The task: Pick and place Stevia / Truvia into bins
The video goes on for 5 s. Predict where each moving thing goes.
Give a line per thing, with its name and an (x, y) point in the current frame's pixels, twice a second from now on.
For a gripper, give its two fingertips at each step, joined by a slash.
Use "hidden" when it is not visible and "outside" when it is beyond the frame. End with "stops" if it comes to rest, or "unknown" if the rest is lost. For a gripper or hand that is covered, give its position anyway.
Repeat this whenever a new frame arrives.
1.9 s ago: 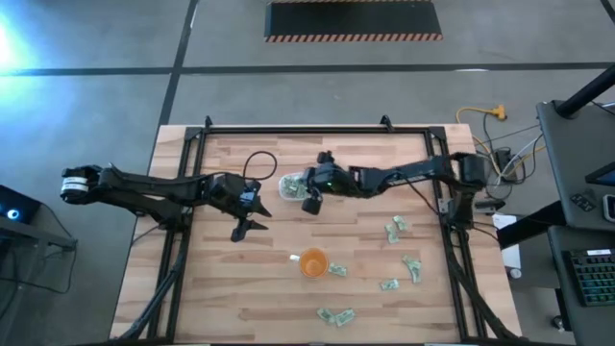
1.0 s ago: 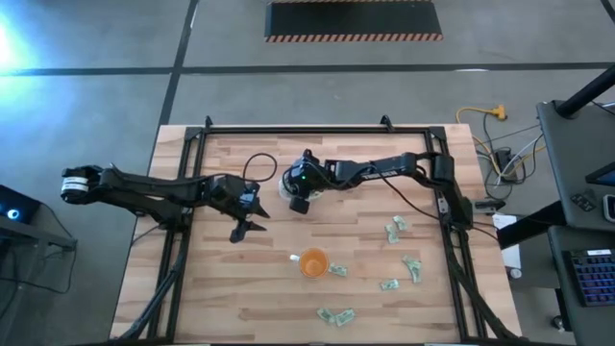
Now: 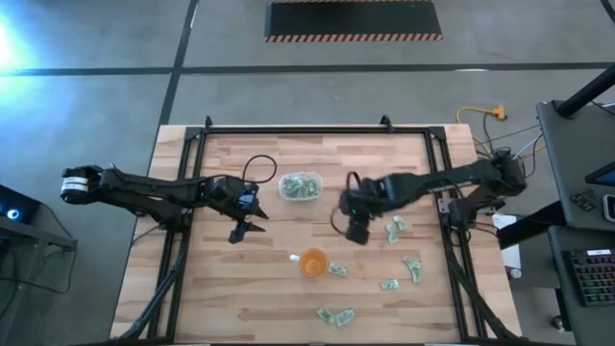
green sweetener packet: (400, 223) hidden hidden hidden hidden hidden hidden (360, 196) (328, 177) (309, 179) (307, 184)
robot's left gripper: (268, 220)/(265, 230) (268, 220)/(265, 230) (268, 220)/(266, 230) (268, 220)/(265, 230) (271, 218)/(269, 229) (273, 233)/(268, 243) (275, 237)/(268, 249) (273, 187)/(274, 199) (270, 185)/(272, 196) (274, 199)/(276, 210) (278, 207)/(281, 217)
robot's right gripper: (351, 220)/(353, 213) (386, 236)/(389, 231) (393, 227)/(396, 223) (399, 226)/(403, 222) (398, 227)/(401, 224) (399, 226)/(400, 225) (387, 222)/(387, 222) (362, 199)/(362, 199) (328, 175)/(328, 175) (316, 176)/(316, 176) (316, 180)/(316, 175)

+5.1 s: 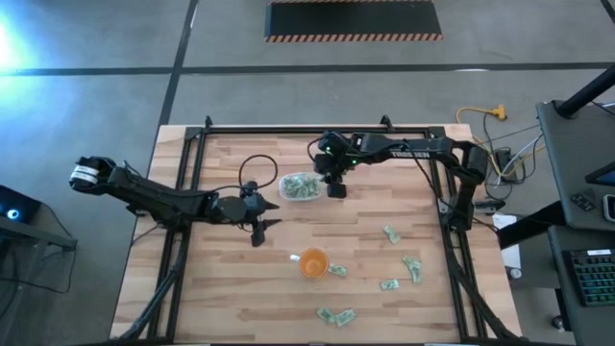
robot's left gripper: (279, 208)/(281, 219) (279, 233)/(277, 245) (289, 283)/(285, 295) (314, 308)/(312, 318) (326, 311)/(323, 321) (328, 303)/(324, 312) (313, 297)/(310, 307) (287, 279)/(287, 289) (275, 280)/(276, 289) stops
robot's right gripper: (321, 181)/(320, 175) (358, 211)/(357, 203) (365, 215)/(365, 210) (368, 217)/(368, 212) (373, 222)/(373, 217) (372, 222)/(372, 218) (368, 237)/(367, 232) (365, 265)/(363, 260) (346, 277)/(344, 267) (343, 275)/(341, 262) (343, 267)/(342, 265)

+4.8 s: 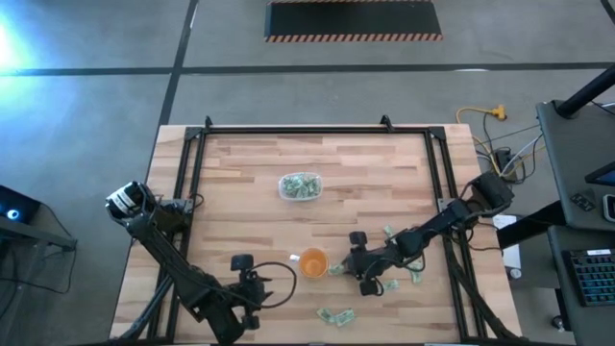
green sweetener packet: (337, 269) (339, 253) (337, 204) (317, 183) (312, 184) (307, 186) stops
robot's left gripper: (272, 281)/(273, 291) (272, 280)/(274, 289) (272, 276)/(274, 286) (275, 280)/(277, 290) (286, 293)/(287, 303) (300, 308)/(300, 318) (313, 306)/(311, 316) (319, 306)/(317, 315) (321, 314)/(318, 323) (322, 310)/(319, 319) (323, 306)/(320, 313)
robot's right gripper: (343, 270)/(342, 263) (346, 254)/(346, 254) (343, 199)/(343, 199) (318, 182)/(318, 182) (311, 177)/(311, 177) (316, 185)/(316, 177) (334, 185)/(333, 175) (363, 185)/(361, 175) (373, 189)/(372, 179) stops

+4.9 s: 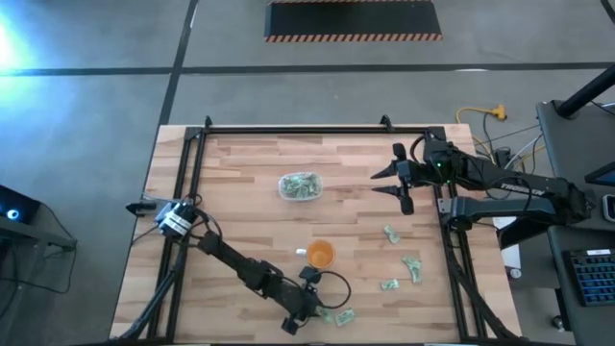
green sweetener packet: (325, 314) hidden hidden hidden hidden (297, 190) stops
robot's left gripper: (323, 307)/(320, 315) (320, 308)/(320, 309) (291, 283)/(291, 283) (277, 201)/(277, 201) (286, 185)/(286, 185) (288, 185)/(288, 190) (283, 177)/(284, 188) stops
robot's right gripper: (372, 189)/(371, 180) (372, 189)/(371, 180) (373, 191)/(372, 183) (373, 197)/(372, 189) (372, 201)/(371, 194) (378, 211)/(378, 203) (379, 215)/(380, 206) (381, 232)/(380, 223) (383, 232)/(382, 225) (387, 230)/(386, 224) (399, 225)/(398, 219)

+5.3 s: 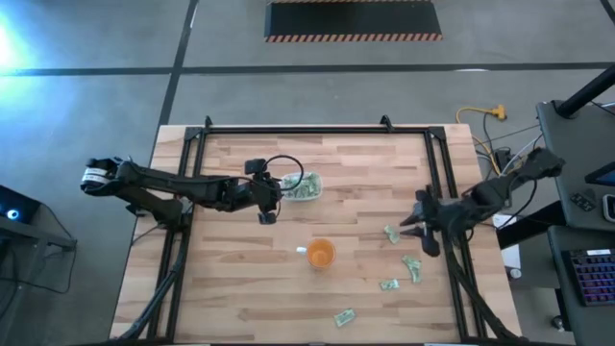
green sweetener packet: (392, 234) (392, 234) (392, 234) (392, 234) (382, 223) (365, 205) (332, 174) (322, 177) (314, 180) stops
robot's right gripper: (401, 233)/(400, 227) (398, 241)/(400, 236) (390, 239)/(393, 234) (390, 240)/(395, 232) (390, 235)/(391, 234) (363, 205)/(363, 205) (335, 176)/(335, 176) (313, 180)/(313, 180) (320, 188)/(320, 188) (313, 181)/(313, 181) (319, 190)/(319, 190)

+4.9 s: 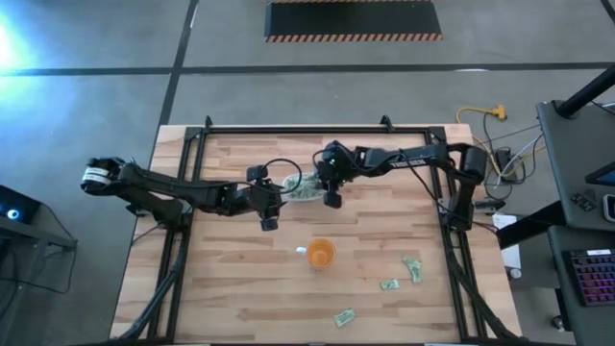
robot's left gripper: (284, 188)/(286, 200) (284, 188)/(286, 200) (284, 188)/(286, 200) (284, 188)/(286, 200) (284, 188)/(287, 200) (284, 189)/(287, 201) (294, 219)/(293, 232) (294, 218)/(293, 231) (293, 221)/(291, 234) (290, 230)/(288, 242) (290, 230)/(288, 243)
robot's right gripper: (316, 188)/(316, 188) (320, 190)/(320, 190) (307, 183)/(307, 183) (317, 192)/(317, 192) (314, 195)/(313, 190) (326, 183)/(326, 175) (372, 193)/(373, 186) (380, 232)/(379, 225) (387, 266)/(389, 260) (409, 268)/(412, 264) (411, 271)/(414, 266)

